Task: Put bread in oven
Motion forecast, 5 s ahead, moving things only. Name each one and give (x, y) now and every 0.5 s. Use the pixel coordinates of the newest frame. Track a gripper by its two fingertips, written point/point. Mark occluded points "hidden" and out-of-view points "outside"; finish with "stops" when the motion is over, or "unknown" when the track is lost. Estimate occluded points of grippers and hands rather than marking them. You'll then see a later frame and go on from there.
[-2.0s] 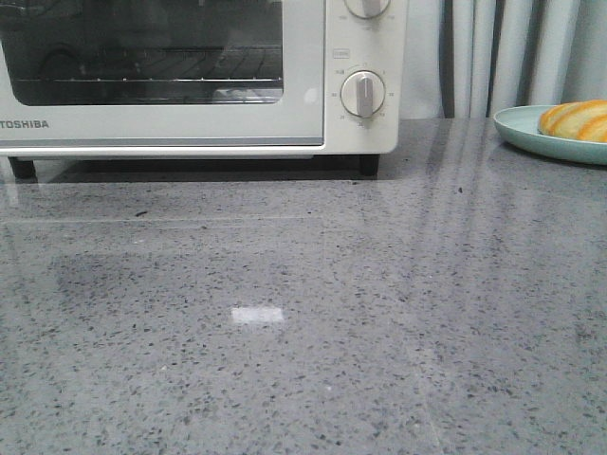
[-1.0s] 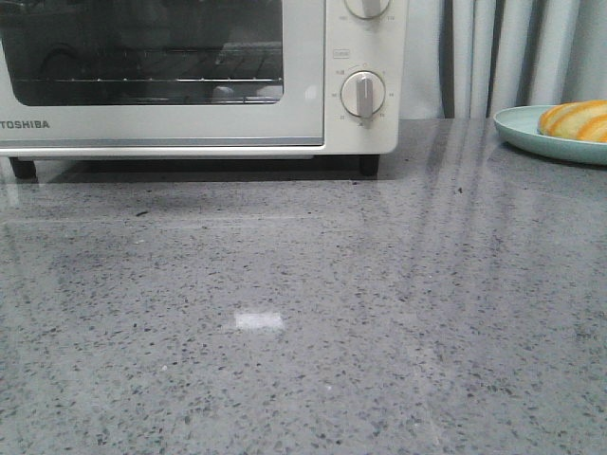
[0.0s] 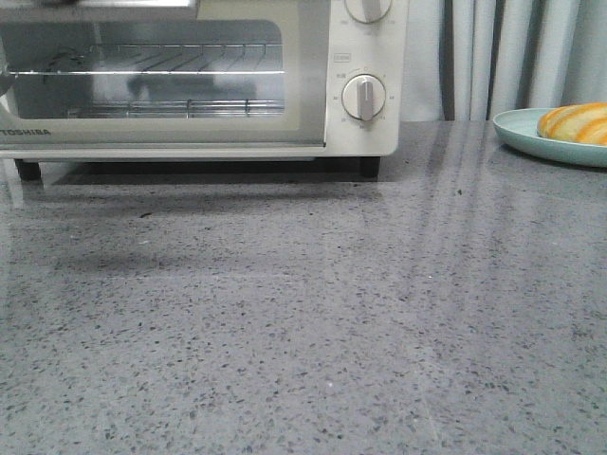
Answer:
oven door with glass window: (159, 75) (160, 117) (161, 159) (161, 192) stops
golden croissant bread: (581, 122) (581, 122) (581, 122) (581, 122) (581, 122) (581, 122) (581, 122) (581, 121) (591, 87) (598, 44) hidden
black robot gripper: outside outside outside outside outside outside (595, 109)/(605, 97) (589, 141)/(605, 126) (605, 137)/(605, 121) outside outside

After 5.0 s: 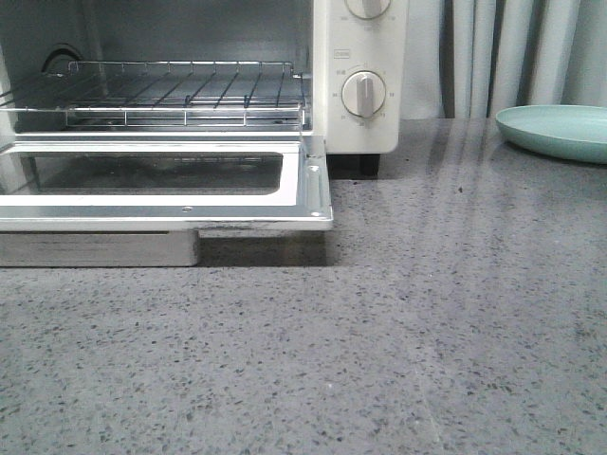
golden croissant bread: hidden hidden (230, 1) (200, 27) (170, 52) (159, 63) (160, 66) stops
black robot gripper: outside outside outside outside (215, 91)/(228, 76) (210, 91)/(229, 77) (199, 96)/(239, 78) (182, 75)/(236, 47) (171, 34)/(213, 2) outside outside

